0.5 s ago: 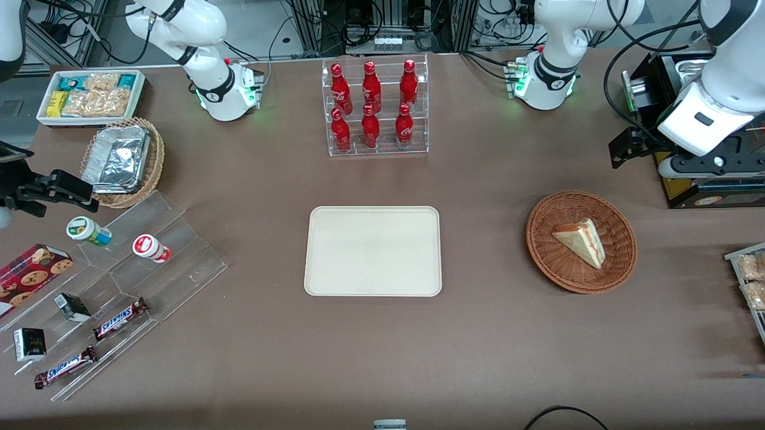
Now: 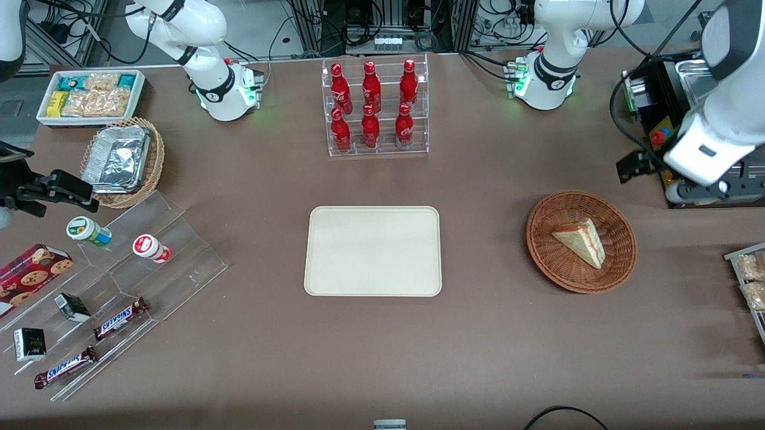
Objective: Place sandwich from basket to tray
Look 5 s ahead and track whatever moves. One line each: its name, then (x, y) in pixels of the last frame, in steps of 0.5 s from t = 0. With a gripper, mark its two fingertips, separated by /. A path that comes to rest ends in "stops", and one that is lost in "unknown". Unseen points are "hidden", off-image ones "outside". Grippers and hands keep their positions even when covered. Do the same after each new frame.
triangular sandwich: (581, 241) (581, 241) (581, 241) (581, 241) (581, 241) (584, 242) (599, 232) (579, 215) (516, 200) (456, 218) (422, 235)
gripper: (623, 179)/(671, 175) (625, 218)/(661, 201) (592, 239)/(615, 216) (580, 244)/(601, 221) (575, 244)/(591, 222) (580, 241)/(586, 233) (592, 230)/(595, 226) (586, 198)/(592, 194) (515, 180)/(522, 179) (455, 198)/(462, 198) (419, 214)/(424, 214)

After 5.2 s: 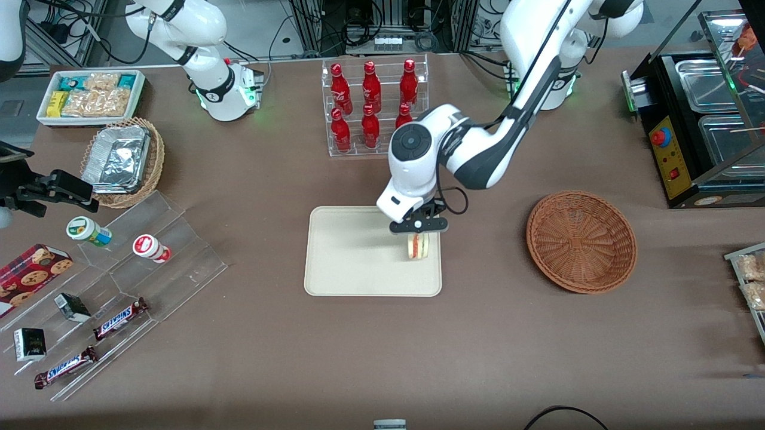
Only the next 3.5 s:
gripper: (416, 221)/(421, 221) (409, 232)/(414, 232) (405, 231)/(412, 231) (407, 233)/(416, 232) (396, 235)/(424, 233) (392, 239)/(425, 235) (428, 221)/(468, 210) (527, 212)/(571, 198)

